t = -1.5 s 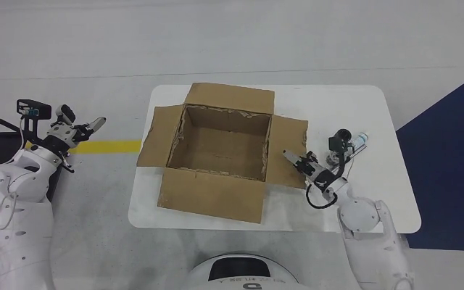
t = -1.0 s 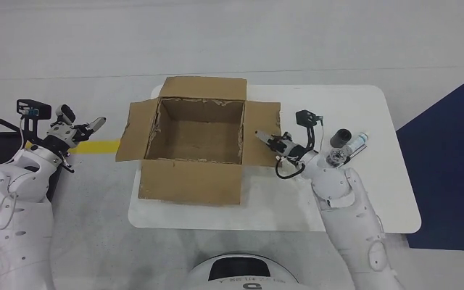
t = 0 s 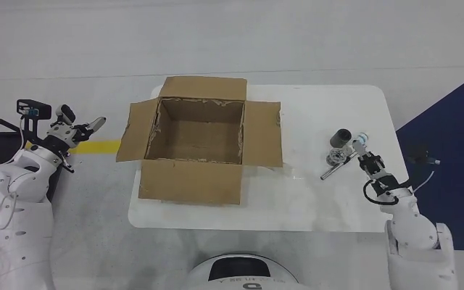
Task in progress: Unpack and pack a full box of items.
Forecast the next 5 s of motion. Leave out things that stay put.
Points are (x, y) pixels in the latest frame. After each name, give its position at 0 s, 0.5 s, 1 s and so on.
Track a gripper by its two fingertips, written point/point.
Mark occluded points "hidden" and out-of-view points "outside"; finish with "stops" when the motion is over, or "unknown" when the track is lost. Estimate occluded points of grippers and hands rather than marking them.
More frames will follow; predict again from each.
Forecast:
robot's right gripper: (353, 139)/(368, 155) (361, 152)/(386, 172) (352, 157)/(369, 169) (346, 157)/(363, 168) (346, 157)/(361, 167) (355, 161)/(367, 171) (350, 157)/(363, 166) (346, 157)/(359, 165) (352, 163)/(353, 164) stops

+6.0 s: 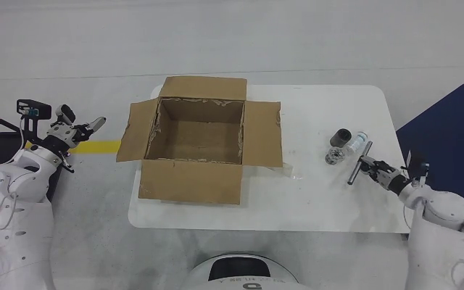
open cardboard box: (197, 138) (197, 138) (197, 138) (197, 138) (197, 138) (203, 138) (214, 139) (218, 141) stops
silver metal rod: (360, 162) (363, 161) (357, 155) (351, 150) (332, 144) (309, 138) (294, 138) (270, 135) (238, 132) (227, 142) (232, 147)
robot's left gripper: (66, 108)/(105, 119) (66, 108)/(105, 119) (66, 108)/(105, 119) (66, 108)/(105, 119) (95, 105)/(133, 123) (123, 108)/(156, 130) (152, 110)/(180, 137) (103, 96)/(137, 111) (88, 101)/(121, 110) stops
robot's right gripper: (363, 158)/(363, 159) (366, 155)/(366, 156) (354, 147)/(353, 148) (354, 145)/(353, 145) (326, 133)/(325, 134) (304, 132)/(303, 132) (291, 131)/(290, 132) (264, 131)/(264, 132) (237, 123)/(238, 124) (225, 133)/(226, 134) (223, 122)/(236, 125)

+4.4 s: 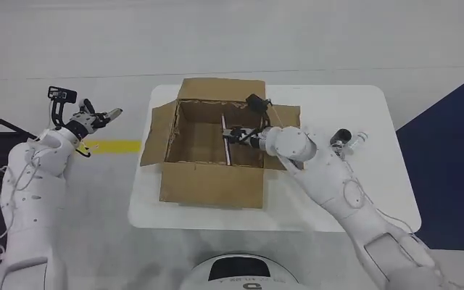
silver metal rod: (226, 140) (231, 148) (236, 145) stops
round silver metal part: (335, 156) (335, 156) (335, 156) (335, 157) (338, 162) (341, 168) (341, 175) (337, 186) (334, 194) (336, 187) (340, 176)
robot's right gripper: (226, 132)/(227, 132) (217, 125)/(230, 128) (303, 121)/(306, 124) (363, 130)/(356, 151) (338, 146)/(343, 160) (337, 153)/(339, 159) (345, 156)/(345, 156) (356, 185)/(363, 200) (331, 190)/(352, 210) (330, 182)/(353, 205) (329, 168)/(354, 192)

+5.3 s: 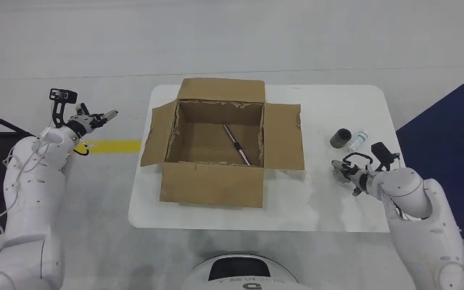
round silver metal part: (342, 171) (340, 172) (337, 171) (336, 156) (324, 131) (278, 125) (237, 124) (219, 138) hidden (223, 135) (223, 135)
robot's right gripper: (331, 160)/(357, 187) (331, 156)/(358, 185) (329, 166)/(347, 184) (336, 149)/(349, 166) (327, 119)/(321, 134) (317, 116)/(309, 130) (225, 116)/(244, 123) (199, 140)/(222, 139) (186, 123)/(223, 125) (305, 103)/(319, 126) (329, 108)/(338, 135)

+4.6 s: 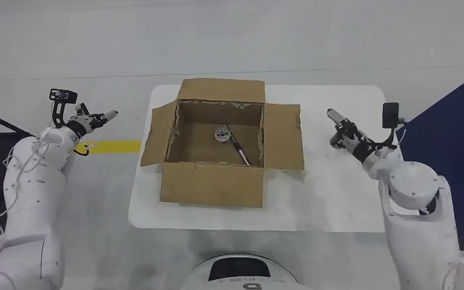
small white bottle with teal label: hidden hidden (356, 142) (356, 142) hidden hidden hidden (336, 125) (294, 119) (231, 127) (220, 143)
robot's right gripper: (327, 108)/(335, 134) (331, 109)/(341, 136) (375, 117)/(394, 150) (362, 128)/(379, 146) (357, 137)/(372, 150) (365, 143)/(372, 149) (362, 118)/(363, 126) (336, 117)/(337, 124) (283, 112)/(290, 116) (225, 134)/(234, 130) (210, 147)/(235, 132)

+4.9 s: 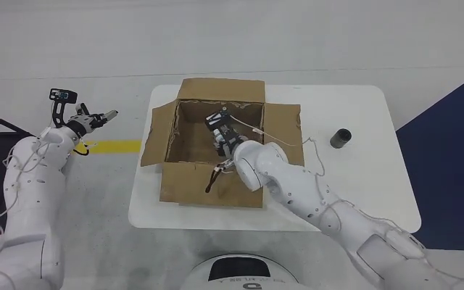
small white bottle with teal label: (220, 141) (219, 150) (219, 156) stops
dark hollow cylinder: (341, 138) (341, 138) (341, 138) (341, 138) (340, 138) (339, 137) (339, 137) (338, 136) (336, 137) (333, 149) (320, 155)
robot's right gripper: (214, 144)/(233, 133) (209, 131)/(246, 116) (300, 105)/(336, 119) (348, 129)/(361, 143) (348, 129)/(360, 142) (346, 133)/(352, 139) (356, 133)/(356, 134) (347, 133)/(352, 138) (348, 133)/(348, 133) (354, 121)/(354, 121) (338, 144)/(348, 148)

